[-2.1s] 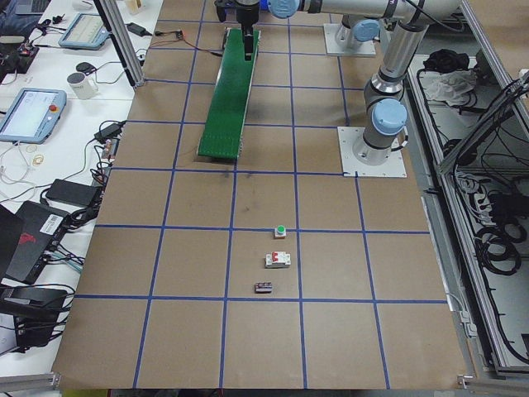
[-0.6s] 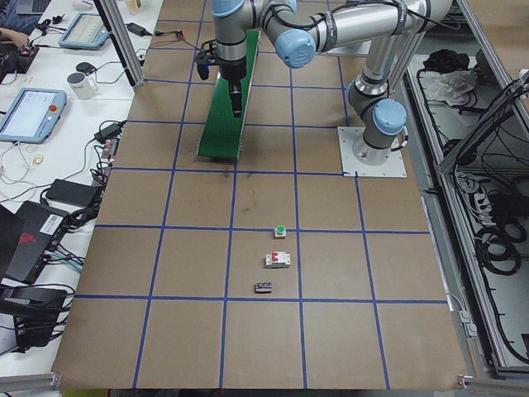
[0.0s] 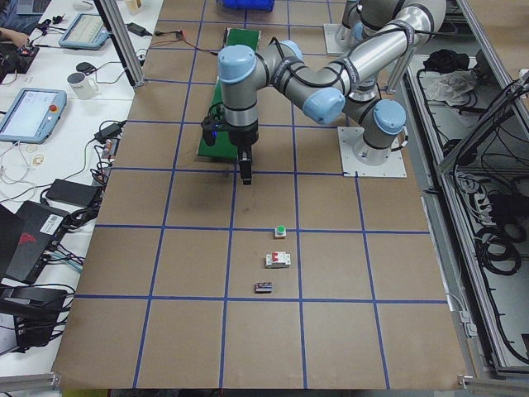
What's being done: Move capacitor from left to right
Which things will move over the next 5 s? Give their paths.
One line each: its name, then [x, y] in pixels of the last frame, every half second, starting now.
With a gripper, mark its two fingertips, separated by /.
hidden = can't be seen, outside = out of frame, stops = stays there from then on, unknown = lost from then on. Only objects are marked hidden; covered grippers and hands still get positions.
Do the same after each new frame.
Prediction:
dark cylindrical capacitor: [263, 288] [263, 288] [263, 288] [263, 288] [263, 288] [263, 288] [263, 288] [263, 288] [263, 288] [263, 281] [264, 274]
robot's left gripper: [249, 188]/[248, 167] [264, 258]/[263, 230] [263, 287]/[263, 259] [258, 293]/[259, 265] [256, 298]/[257, 270] [256, 299]/[257, 271] [258, 300]/[259, 273] [260, 299]/[261, 275] [260, 298]/[261, 277] [262, 295]/[262, 282] [270, 297]/[270, 287]

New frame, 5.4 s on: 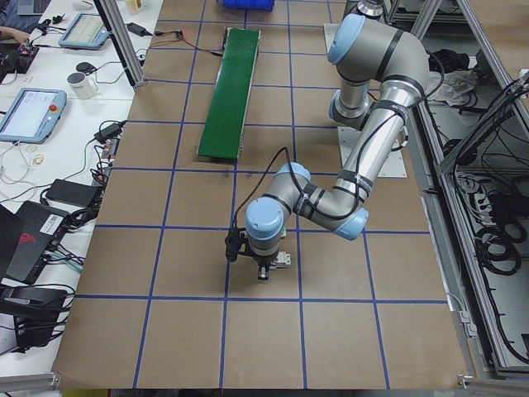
dark cylindrical capacitor: [264, 268] [245, 214] [225, 160] [217, 136] [219, 138] [220, 140] [221, 139] [222, 135] [223, 132] [224, 126] [225, 119]
robot's left gripper: [269, 280]/[269, 269] [241, 212]/[242, 203] [217, 150]/[218, 143] [214, 135]/[215, 128] [217, 141]/[218, 134] [220, 144]/[221, 137] [220, 145]/[221, 138] [220, 146]/[221, 139] [218, 139]/[219, 126] [229, 114]/[228, 98] [243, 74]/[242, 58]
robot's right gripper: outside outside outside outside outside outside outside outside outside outside [251, 14]/[250, 2]

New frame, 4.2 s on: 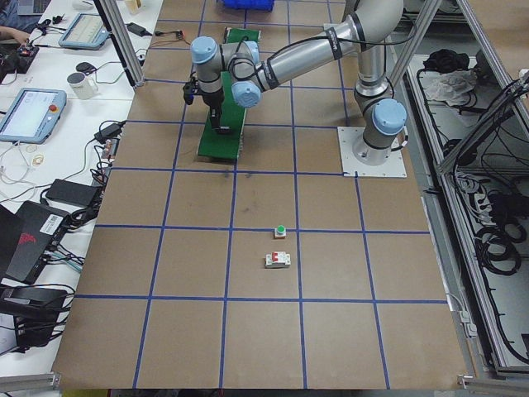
dark cylindrical capacitor: [223, 131] [224, 123] [225, 116] [227, 110] [229, 104] [230, 97] [232, 90] [233, 84] [234, 78] [236, 72] [237, 67]
robot's left gripper: [218, 134]/[219, 119] [236, 98]/[235, 82] [246, 65]/[245, 50] [241, 59]/[241, 43] stops
robot's right gripper: outside outside [247, 23]/[246, 12] [241, 34]/[241, 26] [242, 35]/[241, 29] [241, 34]/[240, 28] [241, 36]/[240, 30] stops

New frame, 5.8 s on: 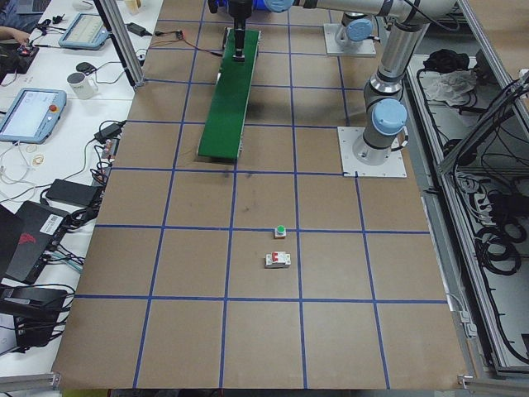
dark cylindrical capacitor: [238, 59] [239, 54] [240, 49] [241, 44] [243, 39] hidden hidden hidden hidden hidden hidden
robot's right gripper: [241, 40]/[241, 33] [241, 40]/[241, 33] [242, 41]/[241, 34] [242, 43]/[242, 37] [243, 43]/[242, 38] [243, 41]/[243, 38] [232, 13]/[232, 10] outside outside outside outside

